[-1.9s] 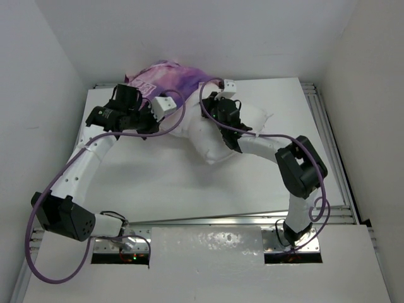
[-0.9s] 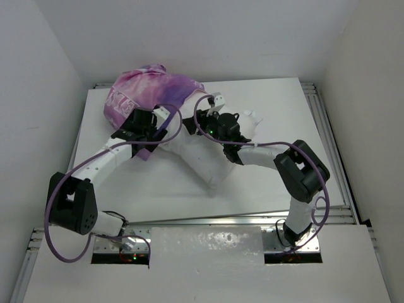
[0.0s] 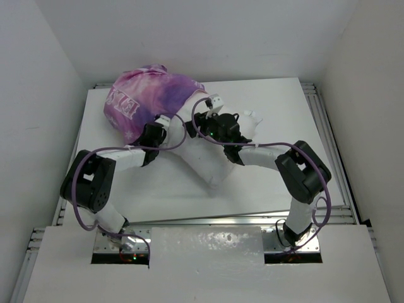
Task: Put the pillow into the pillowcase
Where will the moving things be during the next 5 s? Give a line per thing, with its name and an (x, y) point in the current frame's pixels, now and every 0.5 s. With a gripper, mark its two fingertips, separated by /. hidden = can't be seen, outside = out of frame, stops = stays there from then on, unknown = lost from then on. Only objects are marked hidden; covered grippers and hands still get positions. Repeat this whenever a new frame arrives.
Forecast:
white pillow: (191, 126) (191, 126) (188, 120) (183, 117) (184, 116) (182, 113) (165, 104) (165, 138) (164, 142) stops
pink and purple pillowcase: (148, 100) (148, 100) (147, 96) (157, 92) (158, 86) (158, 84) (140, 79) (127, 115) (124, 120) (128, 127) (128, 129)
robot's left gripper: (146, 142)/(147, 143) (145, 134)/(146, 135) (143, 133)/(144, 133) (155, 94)/(156, 95) (176, 95)/(176, 96) (181, 102)/(182, 103) (181, 99)/(182, 100) (163, 145)/(164, 146) (161, 125)/(177, 142) (164, 114)/(181, 126) (177, 121)/(178, 122)
robot's right gripper: (183, 124)/(194, 119) (177, 147)/(187, 125) (174, 134)/(176, 130) (181, 111)/(182, 110) (184, 91)/(186, 91) (182, 85)/(184, 85) (164, 80)/(173, 78) (180, 142)/(192, 121) (214, 143)/(232, 138) (219, 139)/(236, 141) (206, 144)/(217, 147)

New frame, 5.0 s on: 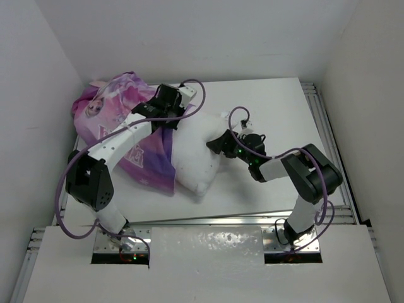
white pillow: (163, 141) (150, 135) (161, 102) (151, 89) (162, 115) (172, 152) (178, 165) (183, 164) (184, 162) (186, 161) (189, 148)
pink and purple pillowcase: (128, 129) (128, 128) (142, 109) (138, 95) (151, 105) (161, 114) (163, 124) (173, 122) (174, 118) (176, 114) (178, 103)
robot's left gripper: (177, 121)/(178, 122) (190, 110)/(191, 111) (192, 72)/(193, 74) (186, 65)/(187, 66) (178, 77)/(180, 78) (174, 76)/(175, 78) (181, 90)/(182, 92) (167, 128)/(179, 146) (159, 165)/(165, 184) (163, 173)/(163, 175) (142, 112)/(143, 113)
robot's right gripper: (206, 144)/(217, 147) (190, 141)/(191, 141) (180, 76)/(181, 75) (161, 67)/(162, 67) (167, 120)/(181, 103) (197, 121)/(214, 95) (175, 123)/(186, 104) (214, 122)/(214, 122) (211, 123)/(212, 122) (211, 125)/(212, 124) (213, 122)/(214, 121)

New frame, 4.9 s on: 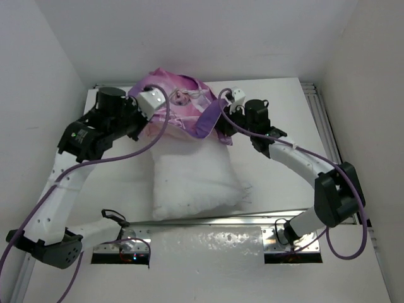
white pillow: (189, 158) (184, 97) (191, 63) (193, 51) (196, 81) (187, 89) (190, 102) (189, 118) (190, 101) (193, 87) (189, 104)
pink and purple pillowcase: (180, 106) (171, 89) (180, 82) (196, 71) (201, 98) (190, 101) (193, 107) (194, 124) (191, 111) (178, 62) (188, 99)
robot's left gripper: (147, 121)/(148, 122) (102, 39)/(104, 40) outside outside (90, 18)/(92, 19) (75, 11)/(77, 12) (90, 40)/(91, 40) (94, 74)/(95, 74) (112, 52)/(114, 52) outside (64, 3)/(66, 4)
robot's right gripper: (213, 124)/(214, 124) (216, 48)/(217, 47) outside (252, 14)/(253, 14) (243, 10)/(244, 10) (243, 18)/(244, 18) (234, 28)/(234, 27) (233, 50)/(233, 50) (225, 25)/(226, 25) outside (251, 10)/(251, 10)

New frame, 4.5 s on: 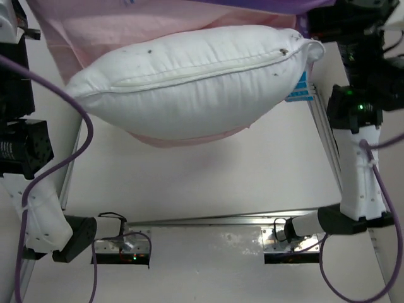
white pillow: (193, 86) (188, 106) (182, 76) (175, 98) (215, 81) (316, 110) (217, 130) (207, 134) (207, 134) (209, 126) (214, 122)
pink and purple pillowcase: (177, 57) (189, 104) (186, 60) (178, 90) (217, 67) (303, 99) (209, 133) (194, 138) (194, 138) (199, 131) (203, 129)
robot's left gripper: outside (67, 10)/(70, 11) outside outside outside outside (102, 80)/(126, 81) (98, 116)/(121, 116) (110, 146)/(129, 144) (117, 167)/(118, 168) (110, 137)/(119, 144)
robot's right gripper: outside (249, 6)/(250, 6) outside (243, 12)/(244, 12) outside outside (134, 74)/(147, 67) (149, 92)/(169, 81) (182, 134)/(201, 123) (210, 113)/(210, 113) (194, 109)/(209, 102)

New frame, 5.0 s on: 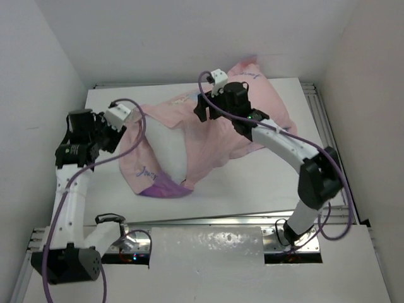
white pillow: (215, 122) (217, 122) (218, 122) (216, 123) (216, 121) (229, 116) (226, 123) (226, 125) stops
pink and purple pillowcase: (203, 129) (204, 129) (205, 129) (206, 129) (208, 128) (220, 127) (220, 130) stops
robot's left gripper: (111, 134)/(120, 140) (133, 148)/(144, 153) (146, 152)/(149, 153) (142, 141)/(143, 141) (130, 146)/(131, 146) (132, 141)/(133, 142) (144, 118)/(145, 118) (140, 137)/(141, 138) (139, 146)/(140, 147) (140, 151)/(153, 153) (156, 159)/(157, 159)
robot's right gripper: (194, 110)/(208, 103) (155, 127)/(167, 116) (160, 141)/(173, 130) (148, 136)/(163, 121) (168, 129)/(169, 128) (178, 130)/(179, 129) (159, 140)/(169, 130) (159, 157)/(166, 146) (150, 169)/(150, 168) (150, 175)/(150, 174) (148, 177)/(149, 176)

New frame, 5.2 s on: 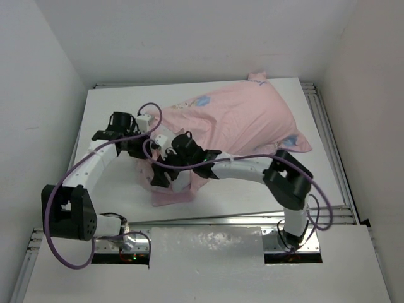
white pillow: (226, 128) (226, 128) (221, 121) (225, 122) (222, 123) (218, 124) (218, 125) (218, 125) (217, 124) (200, 105) (145, 121)
pink and purple pillowcase: (220, 132) (220, 132) (215, 129) (218, 128) (211, 128) (206, 128) (207, 129) (207, 129) (207, 127) (193, 105) (140, 120)
robot's left gripper: (151, 156)/(152, 156) (145, 156)/(146, 156) (148, 153)/(148, 154) (156, 127)/(157, 127) (140, 113)/(141, 113) (112, 96)/(134, 105) (124, 160)/(136, 182) (132, 173)/(143, 192) (134, 172)/(134, 173) (93, 90)/(94, 91) (48, 41)/(50, 42)
robot's right gripper: (152, 182)/(158, 170) (170, 175)/(170, 174) (162, 142)/(162, 141) (166, 151)/(167, 151) (167, 121)/(182, 111) (265, 142)/(285, 149) (296, 158)/(305, 176) (296, 147)/(301, 165) (296, 155)/(296, 156) (324, 102)/(324, 102) (382, 38)/(383, 39)

